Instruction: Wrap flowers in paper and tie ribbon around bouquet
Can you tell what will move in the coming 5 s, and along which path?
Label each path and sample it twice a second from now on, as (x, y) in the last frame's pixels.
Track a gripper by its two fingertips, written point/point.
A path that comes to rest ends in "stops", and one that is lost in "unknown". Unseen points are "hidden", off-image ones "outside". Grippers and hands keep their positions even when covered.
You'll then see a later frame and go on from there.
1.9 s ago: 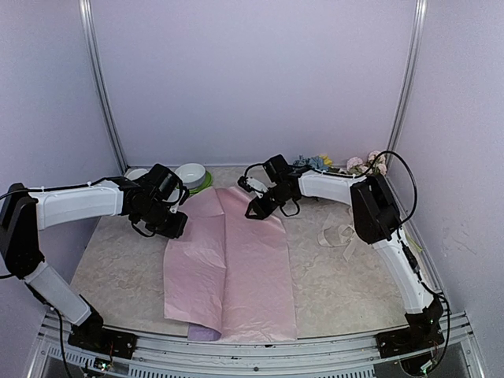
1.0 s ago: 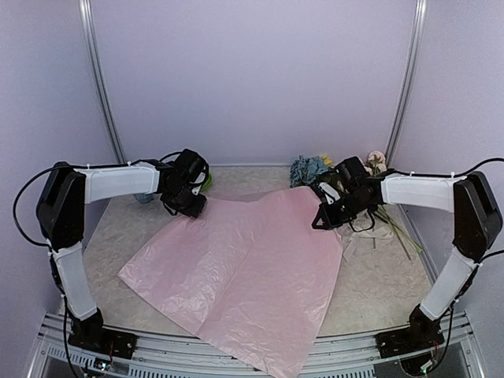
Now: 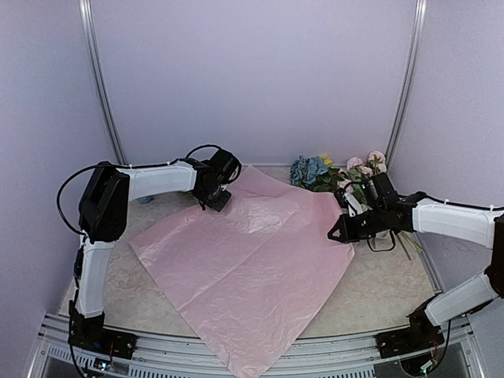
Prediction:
robot's left gripper: (212, 200)/(213, 200) (206, 192)/(222, 204) (209, 204)/(223, 213) (193, 247)/(206, 251) (195, 238)/(209, 243) (194, 168)/(225, 177) (192, 170)/(223, 178) (191, 173)/(222, 181) stops
robot's right gripper: (329, 235)/(330, 235) (339, 229)/(363, 229) (323, 214)/(335, 212) (300, 243)/(311, 240) (302, 231)/(313, 229) (362, 175)/(372, 175) (375, 187)/(381, 187) (373, 196)/(377, 195) (377, 194)/(382, 193) (379, 191)/(385, 190) (379, 195)/(380, 194)

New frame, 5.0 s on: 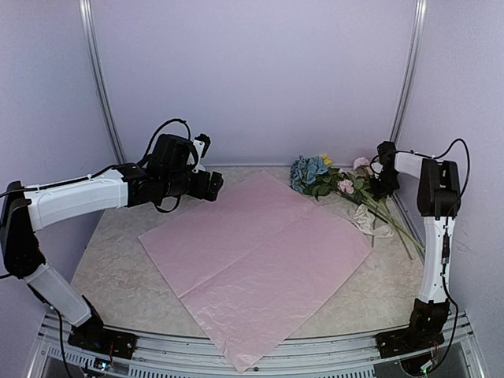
pale pink flower stem: (375, 187) (371, 142) (376, 89) (262, 158) (250, 184) (251, 193) (251, 204) stops
cream pink flower stem: (382, 184) (383, 186) (383, 186) (383, 186) (383, 186) (383, 186) (383, 186) (383, 186) (383, 186) (382, 184) (384, 171)
robot's right gripper: (380, 195)/(380, 195) (382, 150)/(382, 150) (375, 105)/(376, 105) (253, 192)/(253, 192) (252, 188)/(252, 189) (255, 195)/(257, 195) (258, 196)/(260, 197) (298, 156)/(308, 157) (375, 184)/(393, 188) (373, 192)/(386, 194) (381, 191)/(383, 191)

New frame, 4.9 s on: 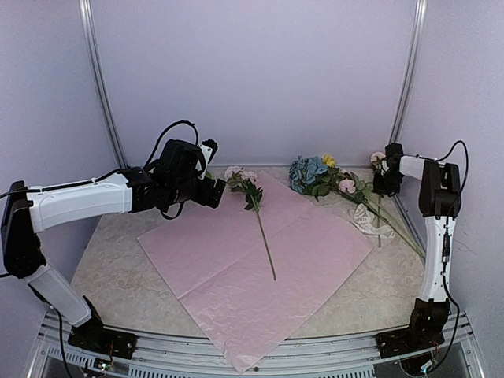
cream pink flower stem: (380, 182) (396, 144) (413, 106) (356, 136) (292, 173) (241, 205) (233, 215) stops
yellow flower stem: (363, 195) (366, 198) (369, 200) (369, 200) (369, 200) (369, 200) (369, 200) (369, 200) (372, 200) (385, 192) (307, 154)
pink rose stem: (365, 202) (366, 207) (367, 211) stops
robot's right gripper: (380, 192)/(381, 192) (395, 170)/(396, 170) (416, 125)/(417, 125) (308, 116)/(309, 116) (243, 200)/(244, 201) (238, 202)/(246, 204) (294, 148)/(306, 149) (374, 202)/(387, 205) (378, 210)/(383, 210) (393, 199)/(394, 198) (358, 136)/(359, 136)

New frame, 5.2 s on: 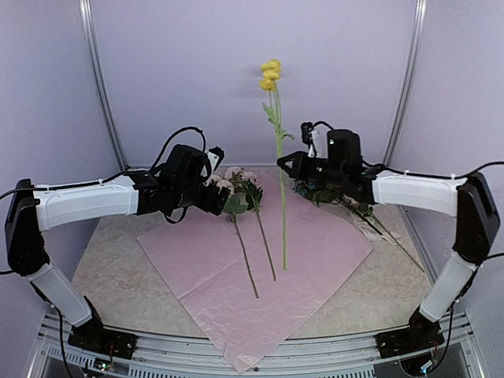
yellow flower stem: (277, 140) (245, 196) (245, 210) stops
pink rose stem: (369, 212) (369, 212) (369, 212) (369, 212) (372, 211) (384, 200) (359, 161) (311, 131) (298, 164) (290, 191) (300, 199)
robot's right gripper: (280, 161)/(281, 162) (246, 207)/(246, 208) (257, 190)/(266, 190) (368, 190)/(382, 190) (372, 220)/(380, 220) (381, 217)/(382, 216) (409, 150)/(410, 150) (273, 176)/(273, 176) (254, 209)/(260, 211) (321, 169)/(325, 169) (299, 198)/(311, 195)

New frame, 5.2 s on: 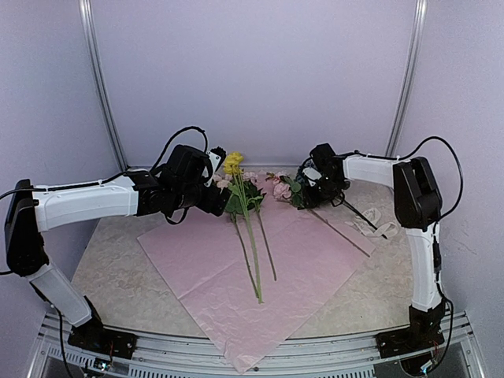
pink rose stem: (303, 202) (306, 196) (298, 189) (268, 193) (260, 201) (268, 207) stops
blue rose bunch: (326, 188) (327, 188) (328, 187) (328, 187) (328, 187) (328, 187) (328, 187) (328, 183) (343, 160) (384, 101) (411, 85)
cream ribbon: (374, 225) (374, 225) (374, 225) (374, 225) (374, 225) (374, 225) (374, 224) (371, 221) (368, 217) (372, 216) (364, 218)
robot's left gripper: (199, 181)/(229, 197) (199, 181)/(229, 197) (199, 181)/(229, 197) (199, 181)/(229, 197) (201, 182)/(230, 198) (179, 183)/(207, 184) (179, 171)/(211, 175) (187, 175)/(220, 184) (188, 175)/(222, 186) (197, 175)/(232, 188) (201, 178)/(236, 191)
robot's right gripper: (304, 206)/(315, 202) (310, 211)/(312, 211) (291, 188)/(293, 187) (253, 197)/(254, 198) (252, 194)/(261, 197) (330, 181)/(350, 180) (347, 208)/(355, 205) (349, 203)/(354, 201) (356, 189)/(357, 189) (393, 141)/(394, 141) (392, 127)/(393, 126)

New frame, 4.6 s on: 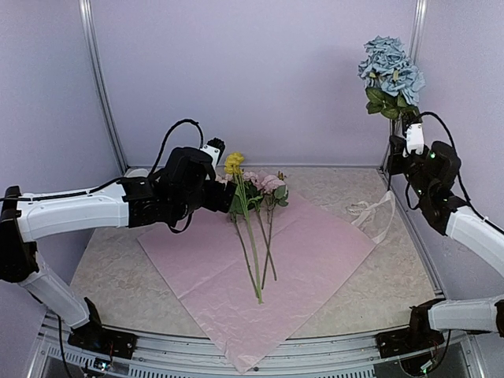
blue rose bunch: (391, 90) (415, 84) (370, 108) (285, 151) (268, 177) (254, 200) stops
cream ribbon: (373, 216) (362, 219) (357, 220) stops
robot's left gripper: (199, 174)/(233, 187) (200, 177)/(236, 191) (199, 176)/(234, 190) (198, 190)/(232, 198) (192, 213)/(225, 222) (247, 293)/(261, 328) (239, 349)/outside (247, 347)/(247, 369) (237, 329)/(241, 343) (229, 296)/(239, 309) (224, 291)/(236, 303)
robot's right gripper: (390, 137)/(391, 137) (393, 128)/(394, 128) (397, 98)/(398, 97) (272, 198)/(273, 199) (256, 219)/(267, 225) (289, 227)/(305, 225) (279, 313)/(286, 297) (277, 326)/(280, 311) (280, 314)/(283, 295) (294, 358)/(281, 342) (271, 353)/(262, 343)

